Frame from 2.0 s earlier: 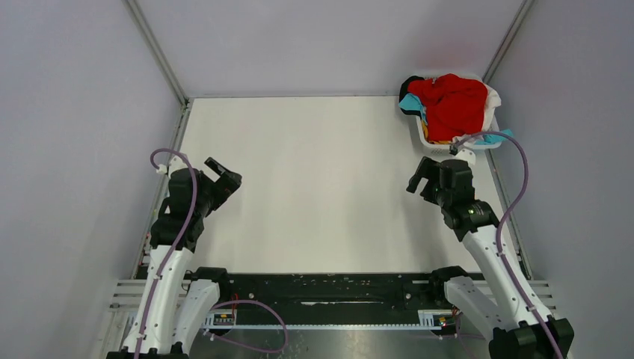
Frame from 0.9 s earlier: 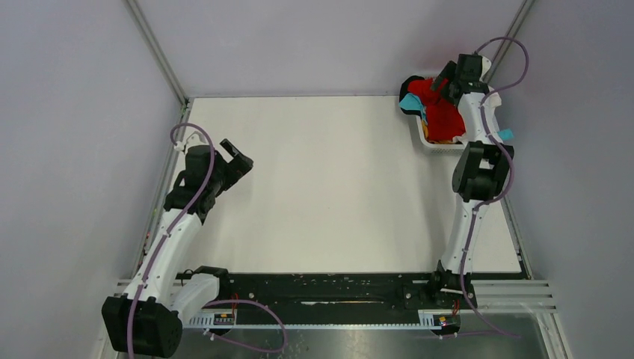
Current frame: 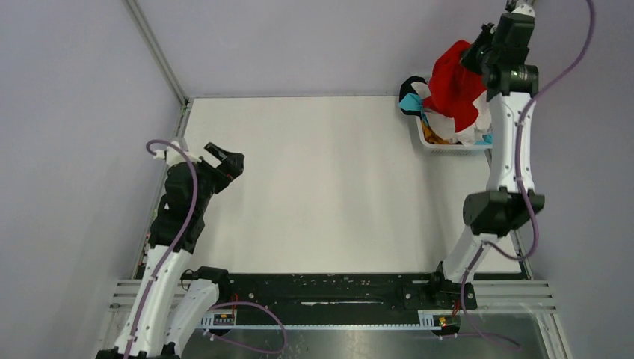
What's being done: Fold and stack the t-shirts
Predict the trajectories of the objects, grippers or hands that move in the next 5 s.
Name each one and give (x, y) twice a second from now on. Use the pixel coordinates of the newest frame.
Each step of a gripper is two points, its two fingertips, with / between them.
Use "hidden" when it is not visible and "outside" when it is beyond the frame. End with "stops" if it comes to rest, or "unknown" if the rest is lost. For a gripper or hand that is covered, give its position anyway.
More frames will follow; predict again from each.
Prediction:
red t-shirt: (458, 85) (357, 111) (345, 195) (345, 197) (345, 198) (350, 196) (334, 194) (322, 186) (312, 160) (310, 169) (308, 178)
robot's left gripper: (220, 171)/(241, 154) (214, 177)/(235, 159) (219, 192)/(240, 172) (257, 209)/(280, 196) (282, 204)/(296, 198) (295, 192)/(295, 192) (279, 205)/(280, 205) (247, 152)/(247, 152) (174, 130)/(175, 130) (114, 134)/(115, 134) (137, 109)/(138, 108)
robot's right gripper: (462, 54)/(462, 54) (371, 62)/(371, 62) (376, 180)/(396, 187) (372, 197)/(399, 197) (340, 248)/(364, 237) (340, 256)/(360, 245) (360, 242)/(360, 242) (397, 170)/(397, 170) (455, 134)/(455, 134) (506, 142)/(506, 142) (504, 84)/(504, 84)

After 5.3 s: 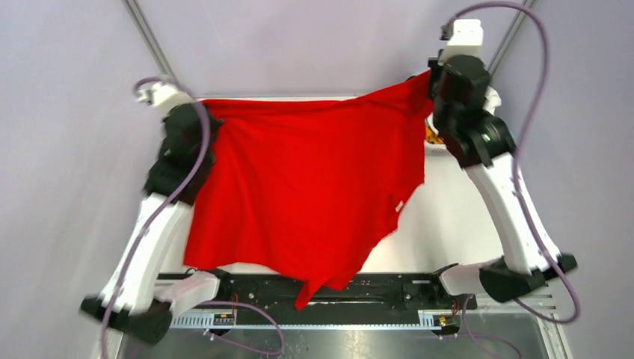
red t-shirt: (307, 183) (319, 172) (319, 169) (320, 167) (321, 165) (321, 166) (321, 166) (321, 166) (328, 174) (335, 183) (342, 190)
robot's left gripper: (202, 107)/(203, 106) (222, 113)/(244, 100) (230, 146)/(253, 131) (247, 185)/(268, 170) (246, 185)/(267, 170) (255, 183)/(279, 170) (315, 242)/(336, 242) (339, 244)/(340, 244) (332, 246)/(332, 246) (308, 244)/(334, 247) (273, 177)/(298, 166)
robot's right gripper: (446, 69)/(446, 69) (381, 74)/(391, 74) (369, 130)/(396, 133) (342, 205)/(366, 207) (367, 184)/(390, 193) (372, 193)/(396, 199) (364, 227)/(382, 232) (367, 226)/(367, 226) (389, 235)/(389, 235) (390, 232)/(420, 232) (362, 197)/(389, 199)

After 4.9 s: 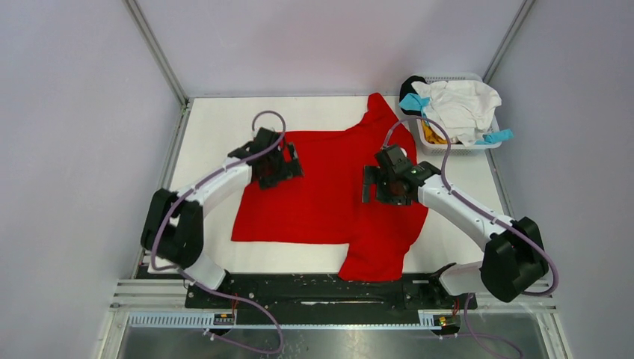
red t-shirt: (342, 190) (342, 190) (342, 190) (340, 188) (337, 187) (337, 187) (339, 192) (342, 200) (345, 215) stops
robot's left gripper: (277, 184)/(302, 174) (261, 155)/(281, 142) (258, 147)/(271, 138) (259, 140)/(266, 135) (260, 130)/(261, 130) (259, 132)/(262, 129) (254, 139)/(259, 135) (252, 160)/(256, 157) (256, 173)/(261, 169) (274, 169)/(281, 165) (280, 168)/(286, 163)
robot's right gripper: (364, 200)/(391, 202) (347, 195)/(371, 195) (347, 200)/(371, 198) (348, 200)/(372, 197) (349, 200)/(373, 198) (351, 199)/(375, 197) (351, 199)/(375, 196) (359, 216)/(384, 214) (362, 218)/(388, 217) (334, 200)/(356, 200) (335, 202)/(357, 202)

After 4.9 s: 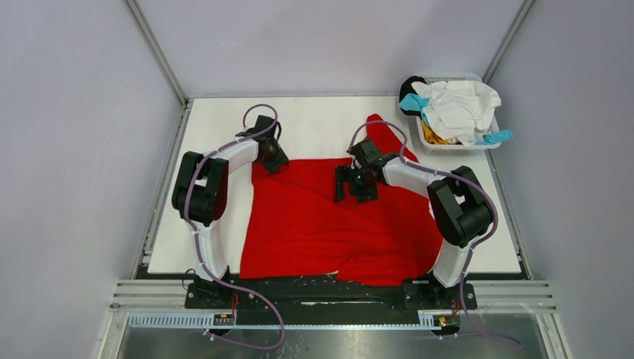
robot's left gripper: (280, 170)/(286, 166) (276, 136)/(283, 130) (267, 149)/(274, 142) (280, 158)/(287, 153) (287, 146)/(293, 140) (294, 130)/(299, 124) (287, 120)/(299, 106) (284, 168)/(305, 153) (268, 198)/(290, 184) (261, 207)/(283, 193) (251, 200)/(275, 185)
robot's right gripper: (335, 202)/(357, 202) (335, 202)/(357, 202) (335, 203)/(357, 202) (335, 203)/(356, 202) (335, 203)/(357, 202) (335, 203)/(357, 202) (335, 203)/(357, 201) (337, 180)/(360, 184) (334, 162)/(356, 169) (318, 127)/(337, 137) (332, 133)/(354, 141)

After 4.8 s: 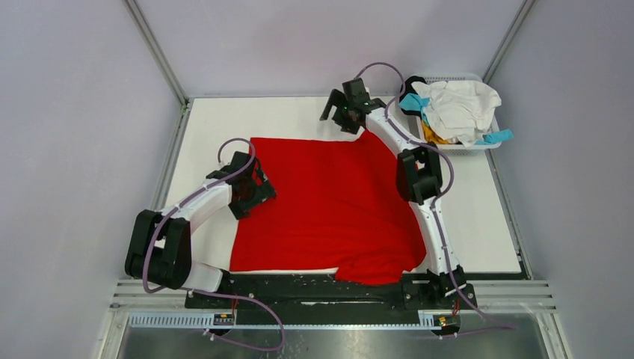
red t-shirt: (334, 206) (335, 205) (336, 205) (336, 205) (336, 203) (336, 201) (335, 201) (336, 201) (337, 197) (338, 183) (339, 178)
robot's left gripper: (250, 213)/(273, 198) (258, 186)/(281, 171) (258, 192)/(281, 178) (259, 192)/(281, 178) (259, 190)/(281, 176) (260, 189)/(282, 175) (259, 189)/(281, 175) (256, 189)/(278, 174) (258, 187)/(278, 172) (262, 161)/(281, 145) (245, 170)/(265, 152)
robot's right gripper: (321, 119)/(341, 129) (354, 144)/(377, 153) (364, 117)/(382, 131) (368, 121)/(382, 136) (365, 115)/(374, 128) (357, 111)/(363, 122) (327, 112)/(336, 121) (342, 141)/(364, 147) (362, 184)/(386, 188) (362, 155)/(385, 162) (373, 160)/(397, 167)

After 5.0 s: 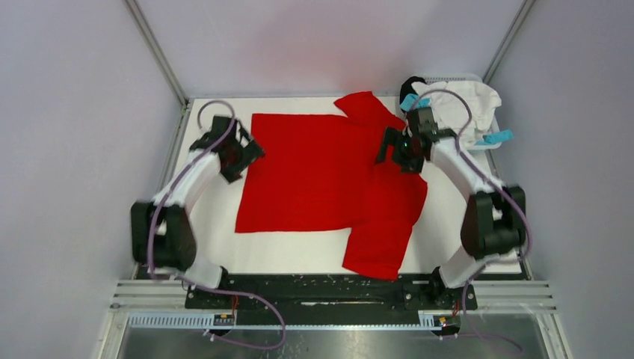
red t-shirt: (339, 178) (339, 178) (339, 178) (339, 179) (337, 179) (337, 180) (336, 182) (334, 184) (331, 181) (328, 177) (328, 170)
robot's left gripper: (241, 175)/(262, 157) (226, 233)/(243, 216) (233, 227)/(242, 218) (238, 220)/(239, 219) (235, 222)/(235, 222) (236, 222)/(236, 222) (235, 217)/(235, 216) (229, 230)/(229, 229) (229, 229)/(230, 228) (232, 207)/(232, 207) (230, 196)/(230, 195)
robot's right gripper: (376, 163)/(400, 171) (383, 197)/(407, 206) (388, 208)/(413, 216) (391, 215)/(417, 222) (366, 266)/(388, 259) (373, 274)/(385, 270) (375, 260)/(375, 260) (377, 279)/(377, 279) (372, 257)/(372, 257) (377, 211)/(377, 211) (380, 181)/(380, 181)

